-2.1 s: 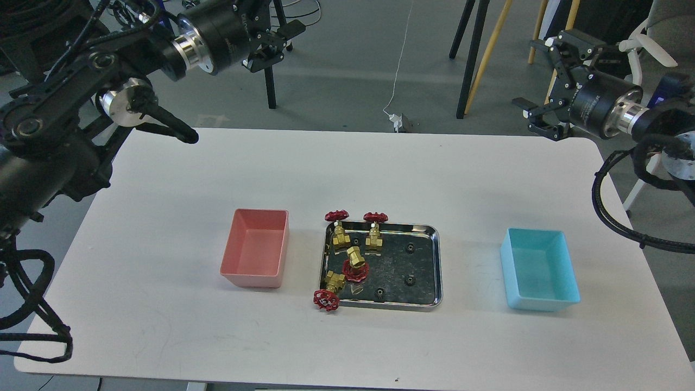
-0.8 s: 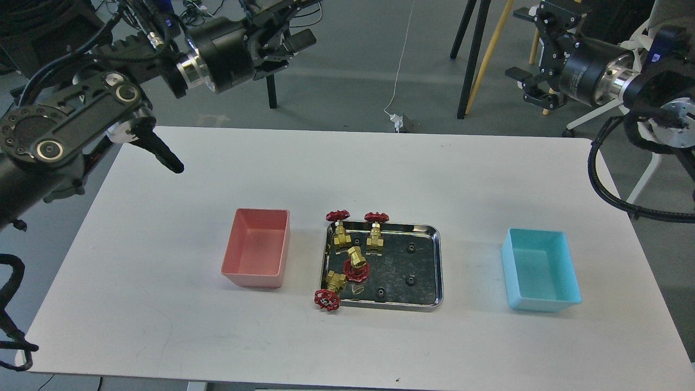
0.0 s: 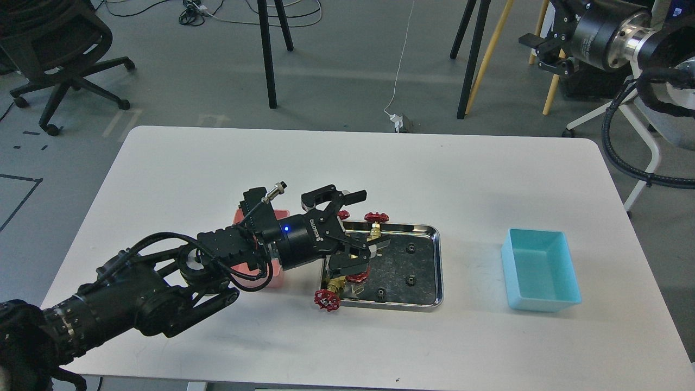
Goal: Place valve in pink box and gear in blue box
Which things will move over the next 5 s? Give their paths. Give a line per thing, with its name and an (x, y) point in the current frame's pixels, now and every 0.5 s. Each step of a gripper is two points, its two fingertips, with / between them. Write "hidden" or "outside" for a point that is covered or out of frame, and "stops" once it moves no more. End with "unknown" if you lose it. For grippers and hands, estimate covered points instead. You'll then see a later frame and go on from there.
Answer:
brass valve with red handwheel: (355, 264) (355, 264) (356, 264) (357, 262) (349, 247) (312, 177) (256, 213) (247, 230) (258, 248) stops
robot's left gripper: (385, 237)/(362, 198) (381, 263)/(358, 227) (374, 276)/(357, 246) (372, 262)/(358, 242) (365, 251)/(361, 245) (320, 164)/(314, 161) (236, 199)/(230, 196) (251, 228)/(236, 221) (256, 216)/(225, 207) (169, 28)/(162, 63) outside
robot's right gripper: outside/(520, 33) outside/(521, 38) outside/(522, 41) outside/(523, 41) outside/(523, 46) outside/(526, 42) outside/(526, 37) outside/(525, 37) outside/(523, 37) (445, 43)/(463, 84) (400, 239)/(433, 222)

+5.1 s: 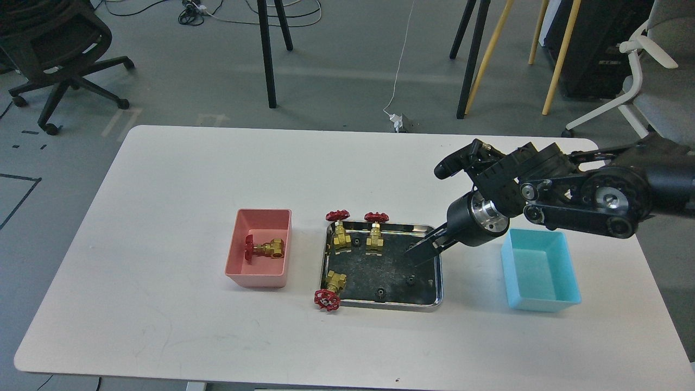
small black gear: (410, 279) hidden hidden hidden hidden hidden hidden hidden (410, 258) (462, 233) (547, 269)
robot's right gripper: (407, 259)/(438, 238) (390, 289)/(414, 262) (404, 287)/(423, 264) (406, 286)/(423, 267) (407, 285)/(421, 269) (406, 287)/(420, 271) (408, 285)/(420, 273) (412, 282)/(416, 277) (388, 259)/(391, 256) (463, 216)/(467, 214) (554, 268)/(567, 266)

